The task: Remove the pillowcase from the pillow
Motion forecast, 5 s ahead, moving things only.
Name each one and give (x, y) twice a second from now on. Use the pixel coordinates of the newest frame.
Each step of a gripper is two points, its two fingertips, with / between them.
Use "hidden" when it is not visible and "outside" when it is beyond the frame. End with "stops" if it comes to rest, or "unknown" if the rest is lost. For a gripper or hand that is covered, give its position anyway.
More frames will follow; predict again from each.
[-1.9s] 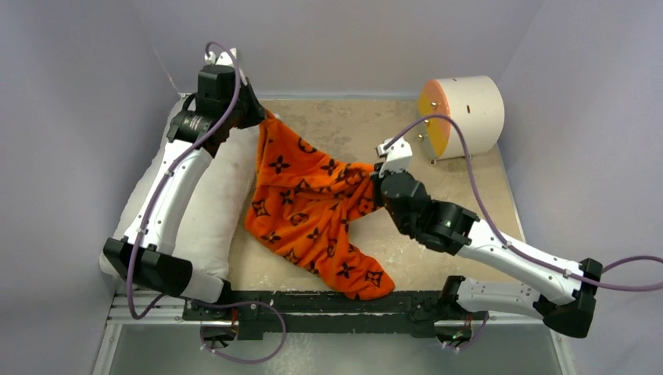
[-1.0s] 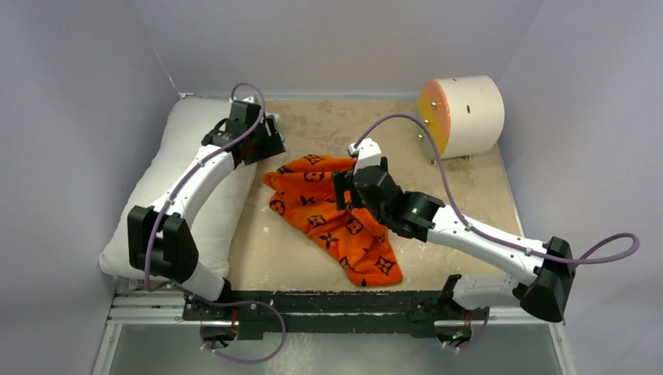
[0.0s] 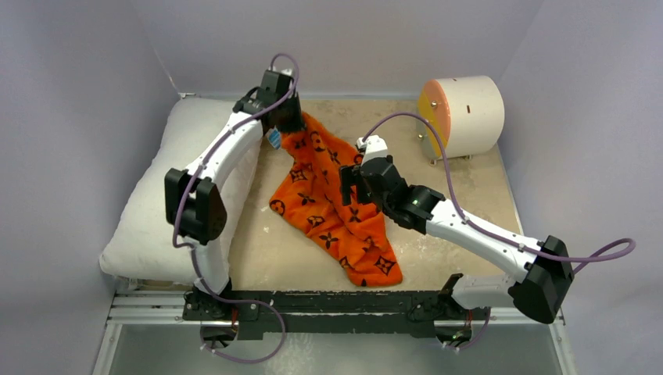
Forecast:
robot's left gripper: (304, 130)/(306, 130) (286, 157)/(306, 155) (285, 145)/(301, 139) (290, 152)/(304, 144) (293, 153)/(305, 144) (300, 149)/(301, 147) (287, 136)/(288, 135) (277, 135)/(278, 134) (275, 137)/(277, 137) stops
robot's right gripper: (342, 188)/(370, 180) (343, 191)/(371, 183) (345, 190)/(373, 182) (346, 190)/(374, 182) (347, 190)/(375, 182) (347, 191)/(375, 183) (353, 227)/(379, 222) (356, 264)/(381, 257) (351, 251)/(380, 246) (362, 247)/(388, 246) (364, 254)/(389, 251)

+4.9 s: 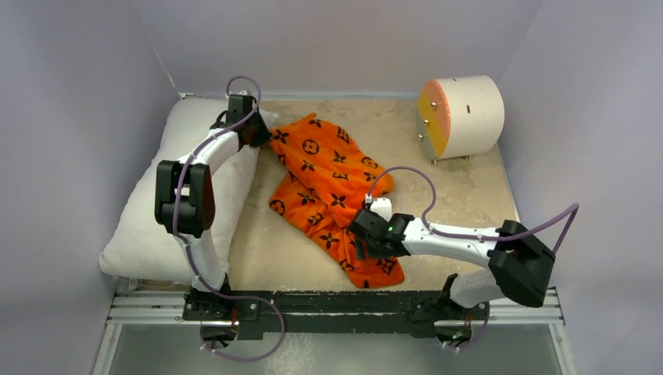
orange patterned pillowcase: (333, 196) (332, 195) (331, 195) (331, 195) (330, 195) (330, 185) (330, 173) stops
robot's left gripper: (271, 139)/(273, 138) (269, 139)/(270, 138) (267, 140)/(269, 139) (267, 140)/(268, 139) (266, 141)/(267, 140) (263, 138)/(264, 138) (246, 84)/(247, 83) (250, 147)/(252, 146) stops
robot's right gripper: (364, 253)/(389, 251) (358, 247)/(383, 243) (357, 237)/(377, 232) (354, 242)/(371, 236) (359, 241)/(359, 241) (366, 226)/(366, 226) (389, 144)/(389, 144) (372, 215)/(392, 211) (366, 201)/(387, 195) (369, 207)/(377, 204) (373, 198)/(373, 198)

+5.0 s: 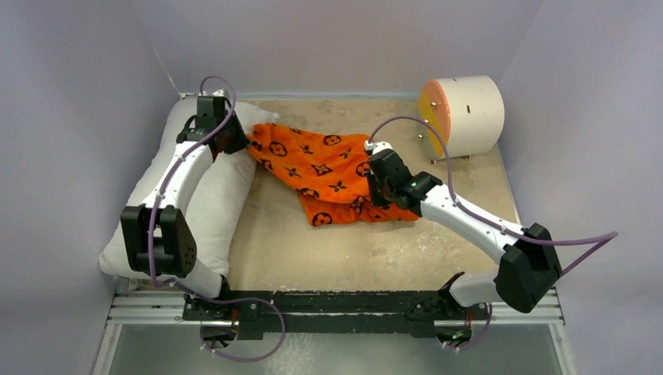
orange patterned pillowcase: (330, 174) (333, 173) (335, 172) (328, 162) (326, 153) (326, 171) (185, 284) (153, 260) (184, 226) (245, 224) (247, 227)
robot's left gripper: (249, 144)/(251, 143) (246, 135)/(247, 134) (237, 111)/(239, 110) (225, 91)/(227, 90) (220, 28)/(221, 27) (30, 71)/(33, 72) outside (137, 25)/(139, 24) outside (345, 43)/(347, 43) (286, 63)/(288, 63)
robot's right gripper: (373, 197)/(373, 197) (380, 183)/(380, 183) (394, 153)/(394, 153) (391, 128)/(391, 128) (417, 40)/(417, 40) (599, 109)/(599, 109) outside (394, 90)/(414, 84) (378, 112)/(403, 104) (353, 139)/(377, 128) (316, 163)/(336, 148)

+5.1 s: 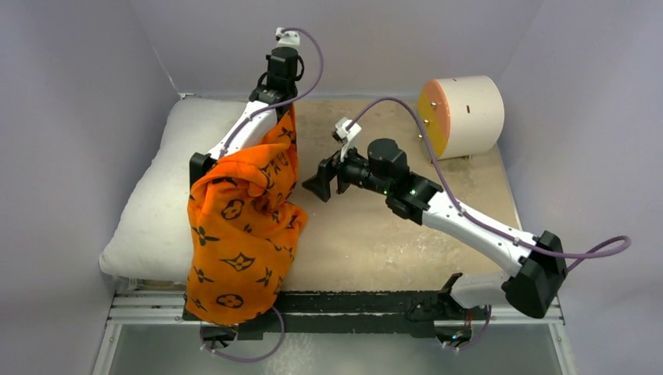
orange patterned pillowcase: (242, 228) (242, 229) (238, 230) (283, 204) (313, 151) (334, 186) (326, 203) (328, 212) stops
robot's left gripper: (277, 72)/(279, 72) (270, 87)/(272, 88) (268, 86)/(270, 86) (243, 75)/(245, 75) (200, 12)/(203, 11) (234, 134)/(236, 134) (229, 170)/(231, 169) (227, 168)/(229, 167) stops
robot's right gripper: (304, 181)/(322, 162) (268, 189)/(288, 159) (255, 180)/(257, 177) (347, 152)/(347, 151) (386, 85)/(386, 85) (391, 147)/(391, 147) (362, 177)/(390, 164) (348, 193)/(370, 190) (355, 226)/(375, 226) (355, 227)/(371, 227) (360, 226)/(360, 226)

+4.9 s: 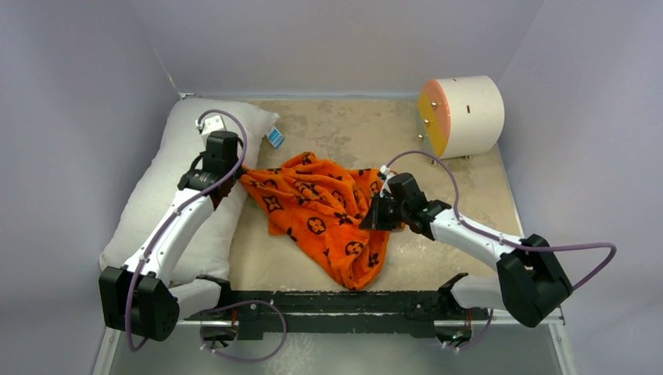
orange patterned pillowcase: (326, 214) (331, 207) (333, 127) (318, 101) (193, 237) (224, 224) (279, 217) (295, 223) (292, 235) stops
robot's left gripper: (230, 167)/(232, 166) (233, 153)/(235, 152) (228, 35)/(230, 34) (139, 12)/(141, 10) outside (199, 64)/(201, 64) (296, 78)/(298, 78) (348, 73)/(349, 74) (226, 122)/(228, 122) (196, 147)/(198, 146) (197, 146)/(199, 146)
robot's right gripper: (361, 226)/(361, 226) (365, 201)/(365, 201) (426, 32)/(426, 32) (520, 22)/(520, 22) outside (406, 116)/(433, 108) (373, 149)/(395, 144) (376, 143)/(400, 142) (387, 142)/(412, 145) (360, 164)/(384, 161) (323, 217)/(338, 208)

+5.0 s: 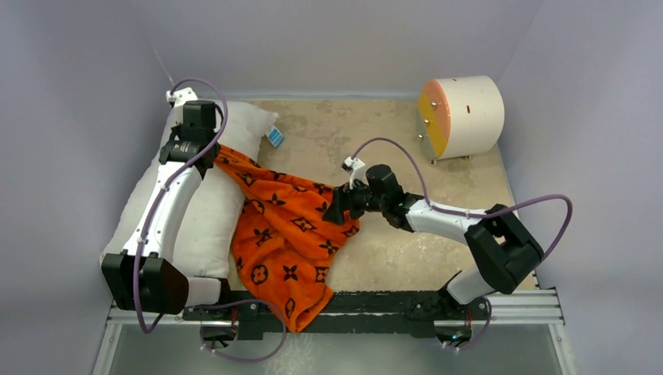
orange patterned pillowcase: (288, 237) (290, 228) (282, 235) (282, 238) (282, 238) (282, 238) (282, 238) (282, 238) (282, 238) (281, 238) (292, 218)
robot's left gripper: (197, 146)/(199, 146) (216, 113)/(218, 113) (197, 160)/(199, 159) (194, 167)/(196, 166) (197, 167)/(199, 166) (197, 167)/(199, 167) (198, 167)/(200, 167) (198, 167)/(200, 167) (198, 167)/(200, 167) (198, 167)/(200, 167) (199, 158)/(201, 157)
robot's right gripper: (323, 216)/(338, 207) (333, 169)/(333, 169) (305, 250)/(318, 232) (330, 220)/(347, 209) (331, 245)/(344, 236) (327, 239)/(334, 235) (327, 241)/(334, 237) (323, 241)/(330, 235) (325, 242)/(325, 241) (319, 247)/(319, 247) (341, 198)/(341, 197)

